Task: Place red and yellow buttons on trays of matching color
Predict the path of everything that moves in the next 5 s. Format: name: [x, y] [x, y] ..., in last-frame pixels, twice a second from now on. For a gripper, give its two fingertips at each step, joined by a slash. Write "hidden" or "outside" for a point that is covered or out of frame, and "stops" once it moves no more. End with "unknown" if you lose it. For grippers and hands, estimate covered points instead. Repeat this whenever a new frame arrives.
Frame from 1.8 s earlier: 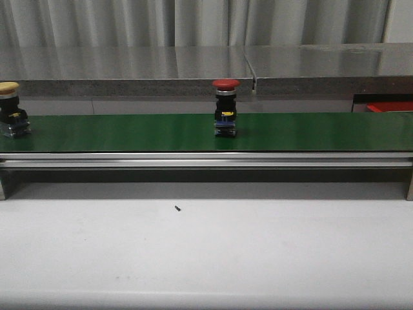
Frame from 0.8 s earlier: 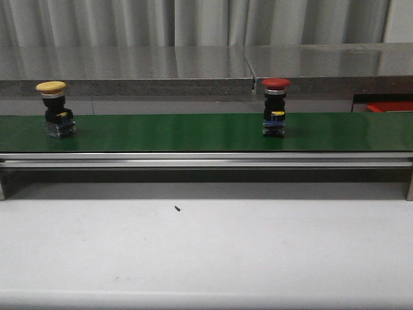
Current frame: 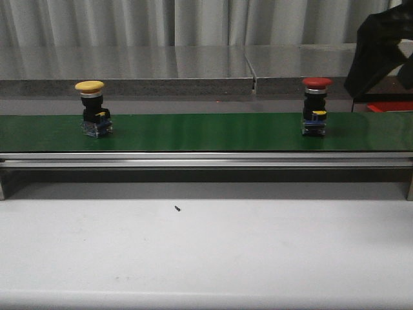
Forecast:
red push button: [315, 107] [341, 107] [373, 75] hidden hidden hidden hidden hidden hidden hidden hidden
yellow push button: [94, 109] [118, 109] [142, 108] [165, 108] [188, 108] [211, 108] [233, 108] [257, 108] [282, 108] [314, 100] [355, 82]
robot's right gripper: [361, 85]/[402, 83] [326, 85]/[360, 83] [357, 65]/[378, 66] outside outside [409, 98]/outside outside [376, 2]/[411, 9] [333, 56]/[366, 59] [304, 81]/[336, 80] [314, 101]/[331, 100]

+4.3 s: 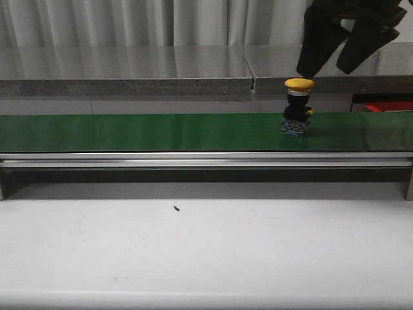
yellow push button: [297, 108] [338, 89] [379, 70] hidden hidden hidden hidden hidden hidden hidden hidden
robot's right gripper: [310, 68]/[342, 68] [302, 100]/[329, 98] [355, 65]/[374, 64] outside outside outside outside outside outside outside outside

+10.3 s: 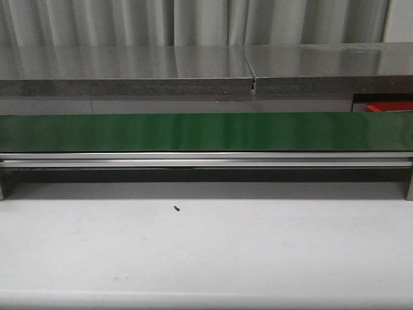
red push button: hidden hidden hidden [9, 110] [29, 110] [52, 110] [77, 110] [103, 109] [130, 109] [154, 109] [177, 109]

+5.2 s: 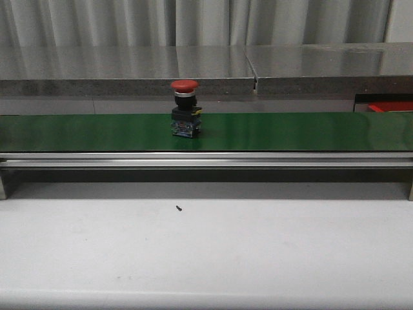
red push button: [186, 108] [209, 108] [235, 108] [261, 108] [285, 108] [311, 108] [336, 107] [362, 107] [383, 96] hidden hidden
yellow push button: hidden hidden [2, 110] [19, 110] [41, 110] [64, 110] [87, 109] [112, 109] [136, 109] [158, 109] [182, 108]
robot's right gripper: outside outside outside outside outside outside outside [371, 83]/[409, 83] [365, 100]/[384, 100] outside outside

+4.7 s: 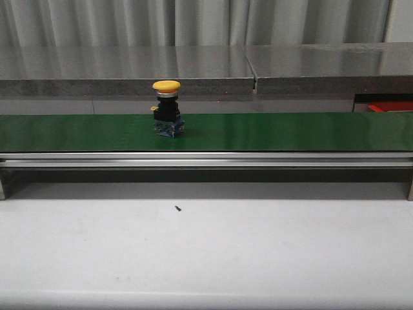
yellow push button: [168, 108] [192, 108] [215, 108] [238, 108] [261, 108] [287, 108] [313, 107] [335, 107] [347, 107] hidden hidden
robot's right gripper: outside outside outside outside outside outside [351, 91]/[382, 89] [327, 89]/[351, 88] [350, 70]/[368, 72] outside outside

